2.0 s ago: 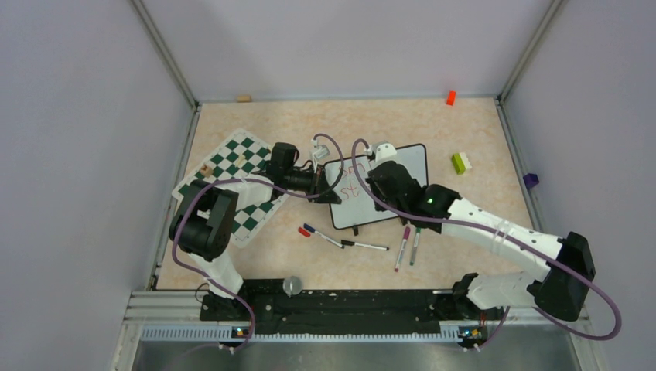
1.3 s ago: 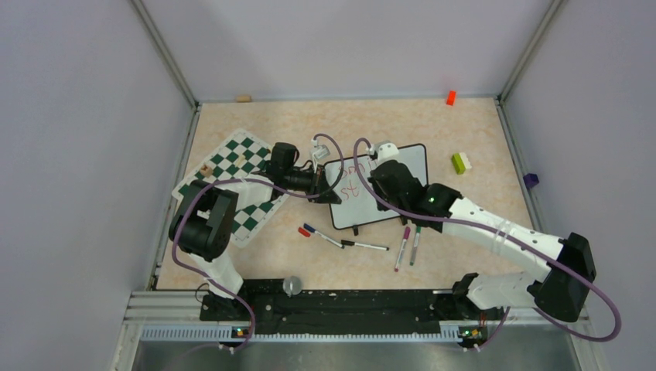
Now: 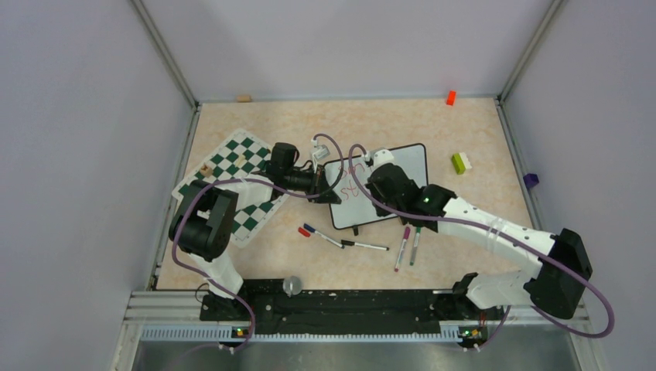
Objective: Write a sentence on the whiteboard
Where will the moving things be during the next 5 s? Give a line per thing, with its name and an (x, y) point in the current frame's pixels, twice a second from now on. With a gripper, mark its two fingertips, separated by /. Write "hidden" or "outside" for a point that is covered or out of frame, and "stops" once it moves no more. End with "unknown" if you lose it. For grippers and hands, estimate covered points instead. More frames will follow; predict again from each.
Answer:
white marker with red tip: (370, 187) (370, 181) (370, 178) (375, 176) (376, 175) (377, 177) (380, 180) (382, 173) (384, 175) (384, 180) (393, 180)
robot's right gripper: (375, 201)/(377, 200) (377, 195)/(380, 194) (377, 193)/(379, 192) (382, 201)/(384, 200) (382, 189)/(384, 188) (382, 189)/(385, 188) (386, 196)/(388, 195) (387, 189)/(389, 188) (388, 191)/(391, 190) (386, 203)/(388, 202) (392, 188)/(395, 187)

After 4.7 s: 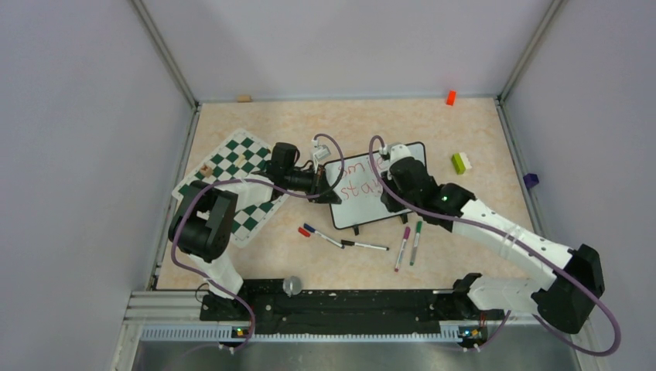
white marker with red tip: (385, 179) (399, 181) (402, 182) (400, 182) (400, 182) (399, 181) (398, 183) (398, 192) (398, 186) stops
robot's right gripper: (384, 197)/(386, 197) (400, 183)/(402, 182) (400, 181)/(403, 181) (399, 182)/(401, 182) (400, 179)/(402, 179) (397, 180)/(400, 180) (396, 181)/(398, 180) (397, 194)/(399, 193) (396, 185)/(399, 185) stops

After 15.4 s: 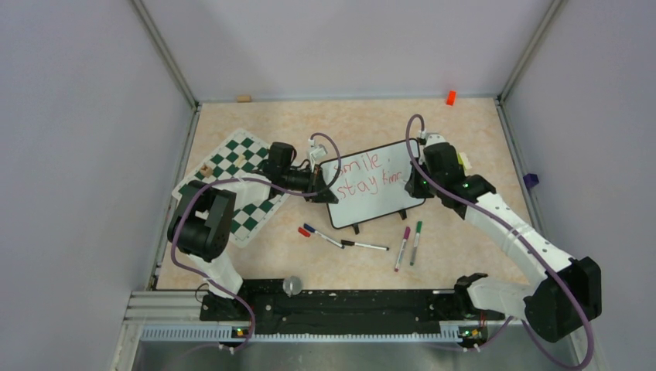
white marker with red tip: (409, 185) (409, 178) (409, 174) (409, 177) (412, 184) (415, 183) (416, 180) (424, 180) stops
robot's left gripper: (336, 200)/(337, 200) (336, 200)/(337, 200) (336, 199)/(336, 200) (336, 199)/(336, 200) (336, 199)/(336, 200) (336, 199)/(336, 200) (336, 199)/(336, 200) (318, 193)/(333, 202) (267, 199)/(290, 194) (278, 213)/(287, 203) (294, 237)/(302, 228)
robot's right gripper: (408, 186)/(411, 186) (409, 179)/(411, 179) (408, 171)/(411, 171) (409, 179)/(411, 179) (411, 184)/(413, 184) (413, 183)/(415, 183) (414, 180)/(417, 180) (422, 180)/(424, 180) (425, 177)/(427, 177) (423, 178)/(425, 178) (425, 183)/(427, 183)

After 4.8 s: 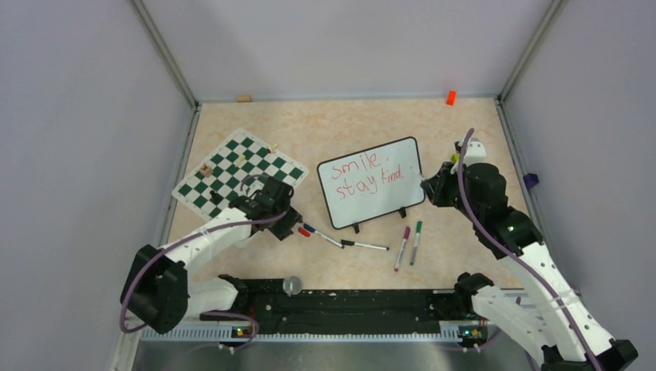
white marker with red tip: (426, 184) (424, 183) (407, 197) (381, 219) (366, 229) (369, 226) (370, 224) (369, 224) (362, 234) (358, 248) (358, 257)
red marker cap: (303, 232) (303, 232) (303, 232) (302, 232) (302, 232) (303, 231) (303, 231) (304, 232) (309, 232) (314, 240) (320, 239)
robot's left gripper: (292, 232)/(300, 222) (297, 236)/(304, 228) (299, 229)/(299, 229) (298, 228)/(298, 228) (295, 230)/(303, 221) (295, 232)/(301, 226) (298, 233)/(304, 228) (297, 233)/(301, 230) (306, 231)/(308, 229) (313, 240)/(314, 237) (318, 239)/(320, 237)
robot's right gripper: (424, 182)/(427, 182) (421, 183)/(424, 183) (409, 190)/(412, 190) (372, 230)/(373, 229) (364, 231)/(366, 229) (368, 226)/(369, 225) (368, 225)/(370, 224) (370, 224)/(371, 223) (361, 235)/(362, 233) (357, 251)/(358, 249) (355, 257)/(356, 255)

